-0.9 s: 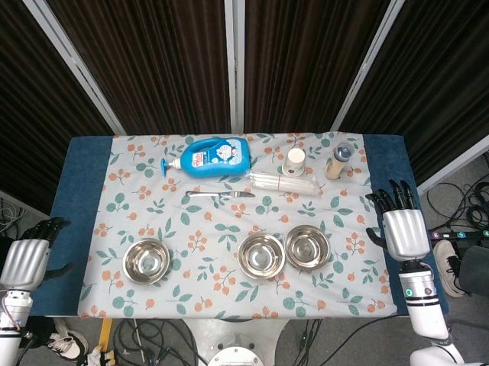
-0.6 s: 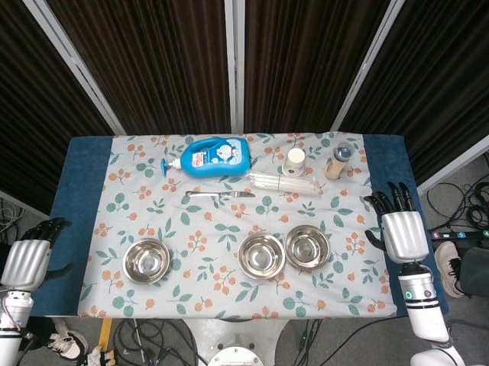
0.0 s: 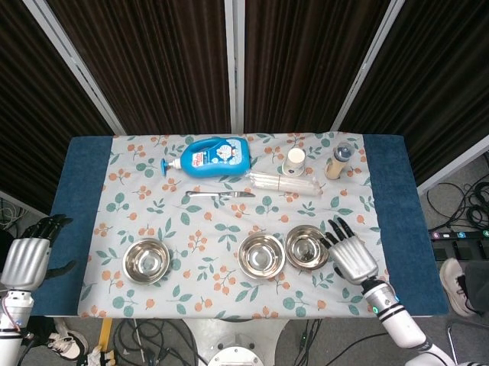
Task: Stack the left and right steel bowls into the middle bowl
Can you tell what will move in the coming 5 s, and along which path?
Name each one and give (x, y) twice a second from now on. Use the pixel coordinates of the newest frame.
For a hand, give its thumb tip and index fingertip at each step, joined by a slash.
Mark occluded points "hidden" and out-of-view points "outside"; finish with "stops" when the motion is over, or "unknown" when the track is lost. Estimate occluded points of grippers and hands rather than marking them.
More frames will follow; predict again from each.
steel bowl: (307, 247) (307, 247) (307, 247) (305, 239) (312, 235) (272, 243) (262, 252) stops
left robot hand: (75, 262)/(73, 220) (71, 264)/(68, 220) (74, 263)/(72, 220) (79, 262)/(77, 219) (79, 261)/(76, 219) (74, 259)/(69, 217) (72, 259)/(66, 216) (72, 260)/(68, 217) (79, 266)/(77, 223) (115, 275)/(122, 250) (139, 279)/(149, 266)
right robot hand: (335, 268)/(320, 239) (316, 266)/(305, 248) (309, 263)/(301, 246) (307, 258)/(301, 239) (306, 253)/(301, 232) (267, 261)/(261, 239) (262, 262)/(253, 246) (257, 264)/(243, 242) (262, 262)/(247, 234) (288, 244)/(268, 205) (307, 233)/(285, 187)

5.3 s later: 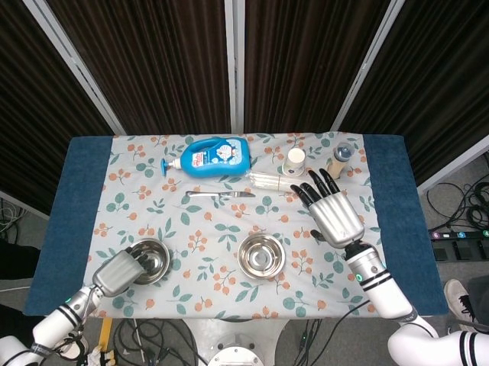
steel bowl: (147, 261) (149, 260) (155, 258) (156, 261) (161, 258) (188, 250) (235, 249) (259, 253) stops
left robot hand: (141, 278)/(149, 267) (144, 276)/(153, 265) (149, 276)/(158, 264) (151, 279)/(160, 266) (156, 276)/(164, 263) (183, 269)/(191, 255) (228, 269)/(237, 255) (253, 272)/(263, 258) (256, 269)/(267, 256) (230, 257)/(244, 240) (124, 237)/(137, 207)
right robot hand: (311, 232)/(291, 186) (316, 231)/(297, 185) (321, 230)/(303, 183) (325, 230)/(307, 181) (326, 228)/(309, 178) (331, 221)/(317, 168) (345, 210)/(336, 152) (359, 202)/(358, 140) (365, 199)/(369, 136) (367, 206)/(369, 143) (381, 230)/(379, 172)

